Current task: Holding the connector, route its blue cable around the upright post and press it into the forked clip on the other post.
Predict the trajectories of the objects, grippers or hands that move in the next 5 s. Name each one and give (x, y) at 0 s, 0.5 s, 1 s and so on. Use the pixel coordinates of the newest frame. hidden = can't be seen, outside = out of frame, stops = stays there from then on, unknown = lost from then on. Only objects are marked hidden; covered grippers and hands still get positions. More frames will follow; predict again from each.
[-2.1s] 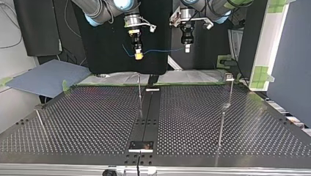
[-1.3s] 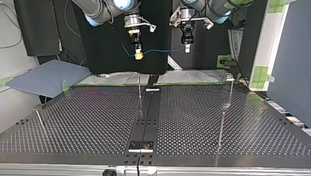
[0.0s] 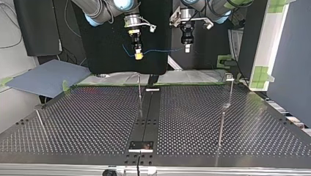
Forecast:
blue cable with connector: (155, 51) (155, 51) (155, 51) (155, 51) (155, 51) (156, 48) (157, 46) (158, 44) (157, 46) (155, 51) (152, 61)
robot's left gripper: (187, 51) (187, 51) (187, 51) (187, 51) (187, 51) (187, 51) (184, 49) (184, 49) (184, 49) (176, 54) (176, 66)
robot's right gripper: (139, 56) (139, 56) (139, 56) (139, 56) (139, 56) (139, 56) (146, 49) (146, 49) (146, 49) (146, 54) (137, 66)

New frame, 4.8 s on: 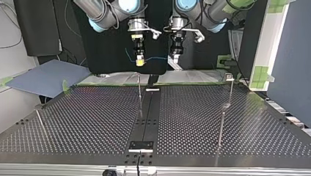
blue cable with connector: (152, 58) (153, 66) (163, 73) (173, 77) (184, 83) (191, 93) (194, 107) (196, 121) (194, 121) (193, 121) (189, 116)
robot's left gripper: (175, 62) (182, 74) (199, 79) (213, 88) (238, 106) (260, 120) (273, 134) (261, 134) (254, 136) (238, 130) (232, 128)
robot's right gripper: (140, 63) (137, 70) (139, 80) (147, 84) (156, 87) (160, 95) (161, 106) (156, 122) (158, 121) (156, 119) (154, 108)

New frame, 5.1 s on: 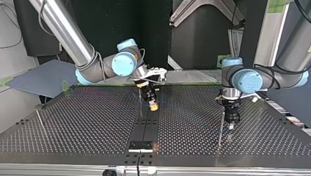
blue cable with connector: (189, 114) (188, 112) (188, 112) (186, 110) (184, 108) (179, 107) (177, 104) (176, 101) (175, 96) (173, 91) (173, 87)
robot's left gripper: (232, 127) (230, 127) (230, 127) (231, 127) (230, 125) (229, 125) (228, 125) (228, 125) stops
robot's right gripper: (154, 104) (154, 99) (154, 98) (151, 91) (141, 86) (129, 81) (123, 75) (119, 68) (115, 57) (109, 59) (110, 58)

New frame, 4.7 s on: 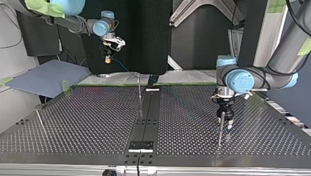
blue cable with connector: (173, 89) (174, 85) (175, 80) (176, 76) (178, 78) (180, 77) (181, 80) (182, 82) stops
robot's left gripper: (226, 124) (226, 124) (226, 124) (226, 124) (223, 123) (222, 122) (217, 119) (208, 104) (205, 93) (211, 83) (222, 93)
robot's right gripper: (109, 59) (111, 57) (115, 50) (117, 47) (116, 53) (114, 55) (111, 60) (108, 67) stops

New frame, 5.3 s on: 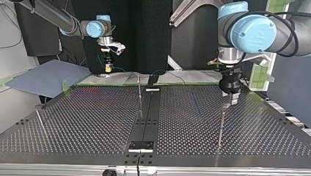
robot's left gripper: (232, 99) (237, 108) (234, 116) (246, 125) (247, 126) (239, 123) (238, 117) (238, 113) (240, 112) (240, 114) (224, 111)

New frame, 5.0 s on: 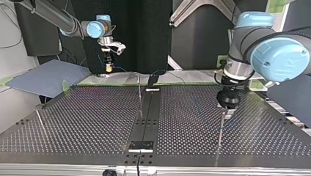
robot's left gripper: (224, 111) (210, 101) (199, 99) (190, 99) (195, 107) (199, 115) (199, 118) (204, 122) (207, 118) (200, 116) (206, 122)

